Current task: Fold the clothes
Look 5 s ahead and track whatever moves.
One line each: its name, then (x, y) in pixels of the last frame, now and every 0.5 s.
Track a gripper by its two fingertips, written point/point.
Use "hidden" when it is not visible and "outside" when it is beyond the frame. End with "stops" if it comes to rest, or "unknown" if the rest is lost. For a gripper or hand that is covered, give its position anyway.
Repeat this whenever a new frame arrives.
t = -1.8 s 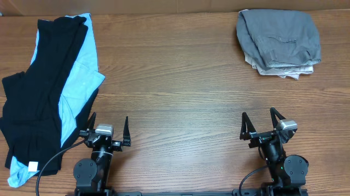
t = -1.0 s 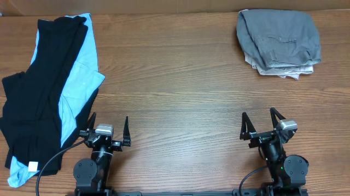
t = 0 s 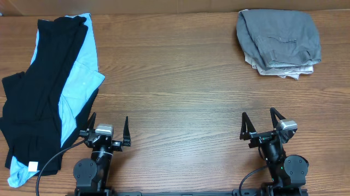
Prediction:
robot's left gripper: (96, 113)/(126, 117) (96, 113)/(126, 117) (96, 113)/(126, 117) (96, 113)/(126, 117) (96, 113)/(126, 117) (94, 113)/(124, 116) (88, 113)/(119, 113) (81, 106)/(115, 107) (77, 68)/(113, 74) (90, 41)/(122, 49) (51, 27)/(83, 30)
robot's right gripper: (244, 113)/(271, 109) (244, 113)/(271, 109) (244, 113)/(271, 109) (244, 113)/(271, 109) (244, 113)/(271, 109) (245, 113)/(272, 109) (249, 111)/(277, 108) (252, 111)/(281, 106) (260, 98)/(292, 95) (255, 68)/(287, 69) (236, 65)/(261, 67)

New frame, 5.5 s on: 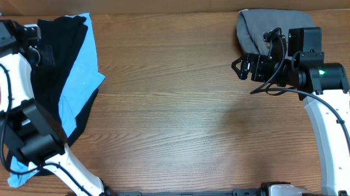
black t-shirt: (42, 91) (42, 91) (42, 91) (45, 91) (116, 80) (159, 79) (159, 79) (159, 79) (157, 72) (156, 65) (155, 58)
robot's left gripper: (35, 58)/(52, 56) (49, 74)/(60, 72) (55, 75)/(55, 75) (66, 59)/(66, 59) (170, 50)/(170, 50) (181, 42)/(204, 54) (127, 50)/(150, 54) (136, 70)/(151, 73) (154, 76)/(154, 76) (150, 30)/(150, 30) (158, 1)/(158, 1)
robot's right gripper: (233, 67)/(257, 70) (234, 68)/(256, 70) (234, 68)/(256, 70) (235, 64)/(255, 66) (248, 61)/(266, 65) (262, 62)/(280, 70) (252, 67)/(272, 74) (250, 68)/(269, 76) (250, 68)/(269, 75) (249, 68)/(268, 75) (227, 70)/(244, 74)

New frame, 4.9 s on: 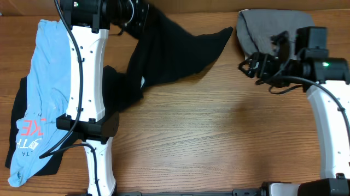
black t-shirt: (155, 60) (155, 49) (156, 39) (156, 39) (157, 42) (157, 44) (162, 45) (163, 64) (167, 88) (167, 79) (167, 77)
robot's left gripper: (156, 10)/(157, 10) outside outside outside outside outside outside outside (83, 8)/(83, 8) (109, 1)/(109, 1) outside
robot's right gripper: (236, 69)/(254, 74) (176, 64)/(194, 61) (163, 65)/(181, 64) (172, 60)/(191, 58) (171, 57)/(190, 52) (176, 60)/(176, 60) (215, 53)/(215, 53) (274, 72)/(274, 72) (270, 74)/(270, 74) (228, 40)/(228, 40) (224, 23)/(248, 27)

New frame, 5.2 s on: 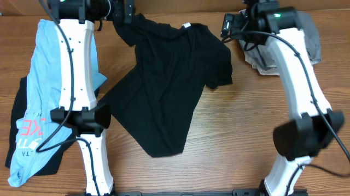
black t-shirt: (167, 81) (167, 81) (167, 81) (167, 81) (167, 81) (166, 73) (159, 66) (158, 66) (158, 66) (158, 66) (165, 72)
robot's left gripper: (105, 8)/(134, 10) (120, 24)/(151, 29) (138, 76)/(165, 81) (149, 97)/(149, 97) (144, 101)/(144, 101) (137, 84)/(138, 84) (115, 70)/(121, 70) (104, 39)/(121, 37) (123, 43)/(141, 44) (130, 49)/(147, 50) (138, 69)/(146, 69)
robot's right gripper: (225, 31)/(252, 36) (250, 57)/(284, 62) (247, 62)/(278, 67) (237, 62)/(265, 68) (234, 57)/(260, 64) (230, 57)/(256, 65) (230, 57)/(255, 65) (224, 70)/(248, 77) (218, 78)/(235, 83) (219, 77)/(232, 81) (229, 91)/(229, 91)

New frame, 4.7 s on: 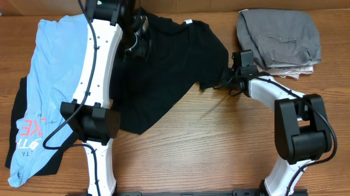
black t-shirt: (158, 66) (170, 76) (180, 83) (181, 81) (182, 70) (180, 70) (178, 70) (179, 69) (186, 65) (191, 67) (193, 72)
robot's left gripper: (134, 60)/(149, 60) (139, 69)/(146, 69) (150, 99)/(153, 99) (153, 107)/(153, 107) (151, 72)/(151, 72) (143, 80)/(151, 81) (158, 110)/(171, 116) (158, 115)/(159, 115) (144, 71)/(144, 71) (120, 44)/(120, 44) (115, 43)/(115, 43)
robot's right gripper: (224, 79)/(226, 79) (247, 90)/(247, 90) (258, 86)/(258, 86) (258, 86)/(258, 86) (258, 84)/(258, 84) (258, 83)/(258, 83) (258, 83)/(259, 83) (258, 84)/(259, 84) (265, 79)/(265, 79) (270, 81)/(271, 82) (286, 86)/(287, 86)

